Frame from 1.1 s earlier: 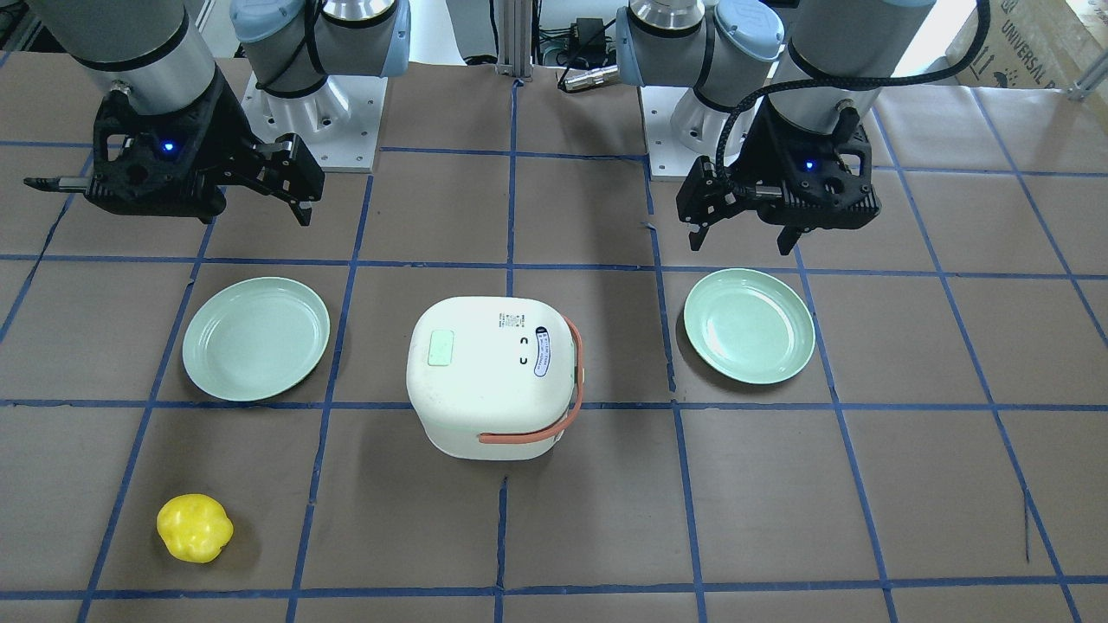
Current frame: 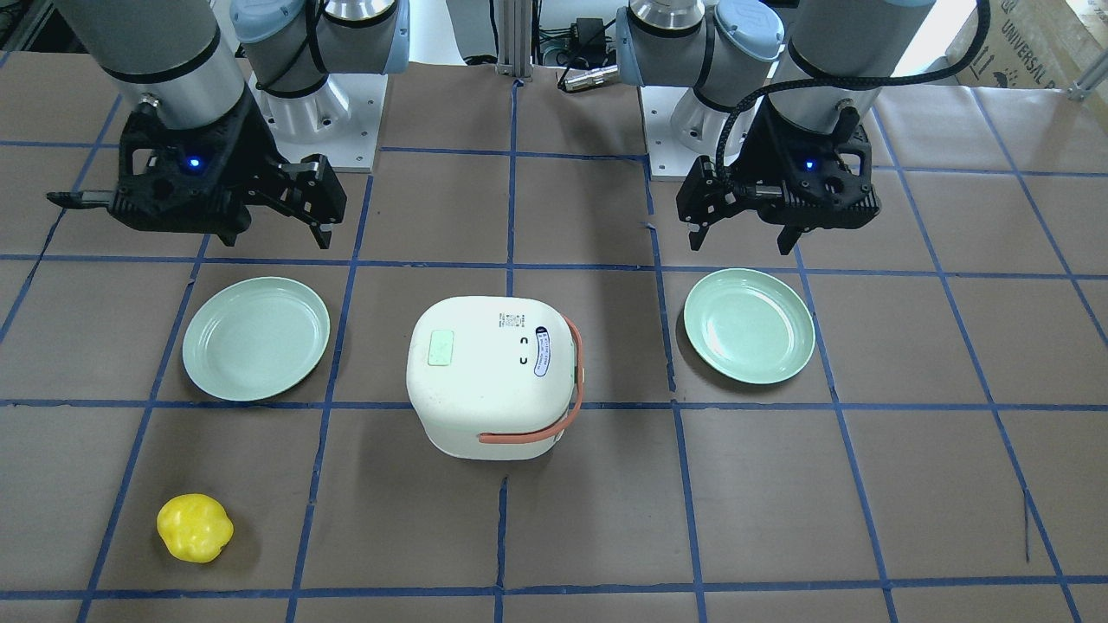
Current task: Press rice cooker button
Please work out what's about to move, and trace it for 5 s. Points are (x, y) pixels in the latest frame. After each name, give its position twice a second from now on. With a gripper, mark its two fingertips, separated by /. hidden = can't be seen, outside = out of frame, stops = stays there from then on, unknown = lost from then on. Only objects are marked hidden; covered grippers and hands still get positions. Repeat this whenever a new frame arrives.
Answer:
robot's right gripper: (323, 241)/(234, 237) (380, 275)/(337, 277) (400, 312)/(397, 312) (403, 325)/(403, 325) (404, 324)/(404, 324) (426, 335)/(426, 335) (433, 346)/(433, 346) (434, 354)/(434, 354) (434, 353)/(434, 353) (438, 351)/(438, 351) (438, 338)/(437, 338)

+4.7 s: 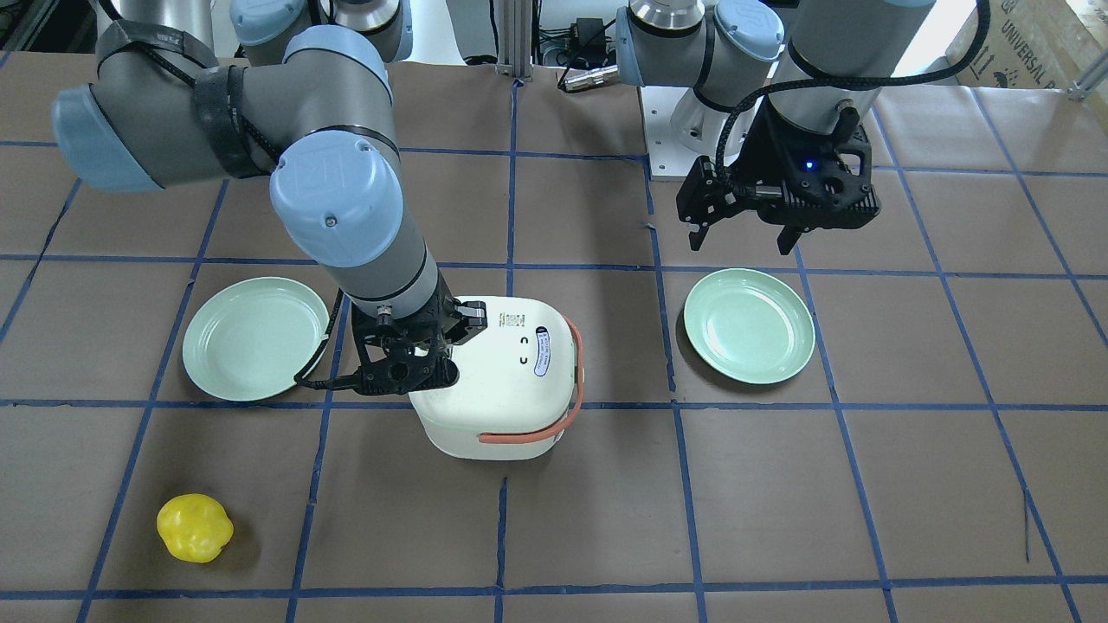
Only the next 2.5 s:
robot's right gripper: (442, 350)/(442, 350) (430, 315)/(425, 315) (393, 265)/(333, 268) (335, 262)/(230, 262) (290, 234)/(194, 233) (287, 224)/(196, 221)

